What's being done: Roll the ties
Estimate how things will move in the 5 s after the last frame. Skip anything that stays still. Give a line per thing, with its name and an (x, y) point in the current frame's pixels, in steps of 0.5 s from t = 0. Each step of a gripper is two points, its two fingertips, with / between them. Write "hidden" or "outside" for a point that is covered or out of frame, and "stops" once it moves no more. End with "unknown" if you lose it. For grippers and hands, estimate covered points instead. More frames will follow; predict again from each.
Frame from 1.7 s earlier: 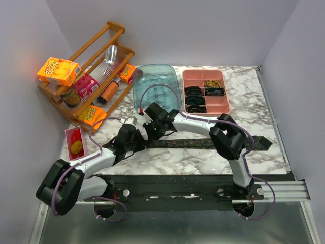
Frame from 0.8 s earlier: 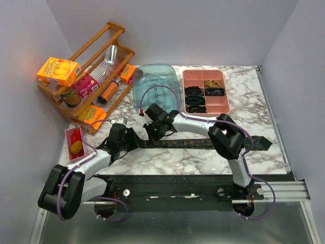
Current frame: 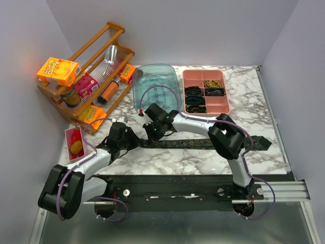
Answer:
dark patterned tie: (205, 144) (204, 143) (202, 142) (202, 142) (201, 142) (199, 141) (197, 141) (197, 141) (199, 141) stops
robot's left gripper: (141, 141)/(142, 141) (141, 136)/(141, 136) (140, 134)/(140, 134) (142, 132)/(143, 132) (140, 132)/(140, 131) (136, 131)/(136, 131) (136, 131)/(136, 131) (142, 133)/(142, 133) (146, 135)/(149, 135) (151, 137)/(157, 138) (142, 134)/(151, 133)
robot's right gripper: (150, 143)/(150, 143) (147, 141)/(147, 141) (146, 139)/(146, 139) (145, 140)/(145, 140) (144, 139)/(144, 139) (150, 132)/(150, 132) (164, 133)/(164, 133) (167, 133)/(167, 133) (168, 135)/(168, 135) (167, 135)/(167, 135) (161, 135)/(161, 135)

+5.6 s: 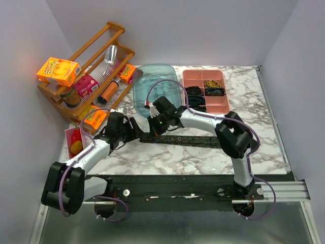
dark patterned tie: (200, 141) (200, 141) (200, 141) (199, 141) (199, 141) (199, 141) (198, 141) (197, 141) (195, 141) (194, 140) (192, 140)
robot's left gripper: (135, 136)/(144, 133) (139, 138)/(146, 135) (143, 137)/(146, 136) (144, 135)/(145, 135) (146, 130)/(146, 130) (147, 131)/(147, 131) (143, 133)/(143, 133) (144, 132)/(145, 132) (143, 131)/(143, 131) (137, 134)/(138, 134) (142, 135)/(142, 135)
robot's right gripper: (150, 137)/(150, 137) (151, 138)/(151, 138) (151, 138)/(151, 138) (150, 138)/(150, 138) (150, 139)/(150, 139) (150, 139)/(150, 139) (149, 136)/(149, 136) (147, 136)/(147, 136) (147, 135)/(147, 135) (153, 130)/(153, 130) (162, 136)/(162, 136)

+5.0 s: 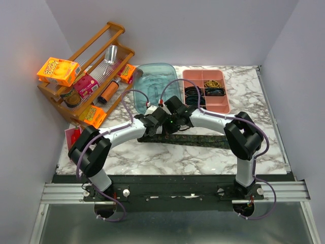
robot's left gripper: (142, 135)/(142, 135) (145, 136)/(151, 137) (149, 136)/(157, 138) (141, 132)/(151, 132) (135, 136)/(144, 133) (140, 138)/(148, 134) (146, 137)/(151, 135) (148, 135)/(149, 135) (147, 132)/(148, 131) (150, 130)/(152, 130) (147, 131)/(149, 131)
robot's right gripper: (162, 136)/(162, 136) (163, 136)/(163, 136) (164, 136)/(164, 136) (156, 131)/(156, 131) (150, 133)/(150, 133) (154, 138)/(154, 138) stops

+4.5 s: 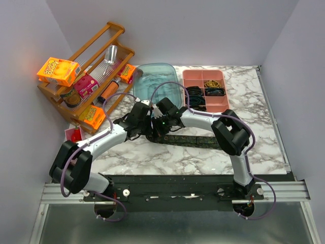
dark patterned tie: (193, 141) (192, 141) (184, 142) stops
robot's left gripper: (150, 130)/(152, 130) (147, 131)/(149, 131) (138, 132)/(140, 132) (138, 135)/(139, 135) (143, 139)/(145, 139) (145, 139)/(153, 141) (140, 130)/(152, 130) (130, 137)/(141, 133) (136, 142)/(145, 138) (140, 141)/(146, 138) (144, 138)/(145, 138)
robot's right gripper: (153, 139)/(153, 139) (153, 139)/(153, 139) (157, 130)/(157, 130) (165, 132)/(165, 132) (165, 132)/(165, 132) (166, 132)/(166, 132) (160, 132)/(160, 132) (147, 138)/(147, 138) (150, 142)/(150, 142) stops

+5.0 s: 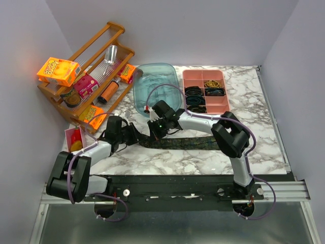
dark patterned tie: (183, 143) (183, 144) (183, 144) (179, 144) (173, 145) (172, 145) (172, 145) (172, 142) stops
robot's left gripper: (144, 138)/(145, 138) (146, 135)/(148, 135) (146, 135)/(148, 135) (140, 134)/(142, 134) (135, 137)/(137, 138) (134, 138)/(136, 138) (133, 139)/(135, 139) (135, 138)/(137, 139) (134, 141)/(136, 141) (134, 142)/(136, 143) (140, 142)/(141, 142)
robot's right gripper: (151, 142)/(151, 142) (150, 142)/(150, 142) (150, 143)/(150, 143) (151, 136)/(151, 136) (159, 133)/(159, 133) (159, 142)/(159, 142) (160, 149)/(160, 149) (160, 146)/(160, 146) (161, 146)/(161, 146) (158, 142)/(158, 142) (162, 143)/(162, 143)

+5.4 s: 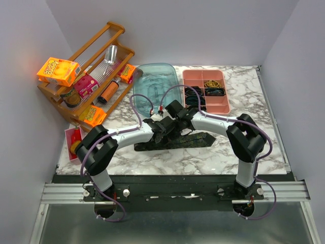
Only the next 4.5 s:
dark patterned tie: (175, 142) (181, 143) (184, 143) (182, 143) (175, 143) (171, 143) stops
robot's left gripper: (139, 142)/(146, 143) (146, 141)/(153, 143) (149, 142)/(152, 142) (145, 142)/(148, 142) (138, 143)/(141, 143) (134, 141)/(136, 142) (135, 143)/(137, 144) (137, 144)/(145, 147) (141, 139)/(154, 143) (135, 135)/(151, 135)
robot's right gripper: (163, 144)/(163, 144) (163, 144)/(163, 144) (163, 145)/(163, 145) (167, 148)/(167, 148) (167, 147)/(167, 147) (171, 144)/(171, 144) (176, 143)/(176, 143) (176, 143)/(176, 143) (176, 144)/(176, 144) (166, 139)/(166, 139)

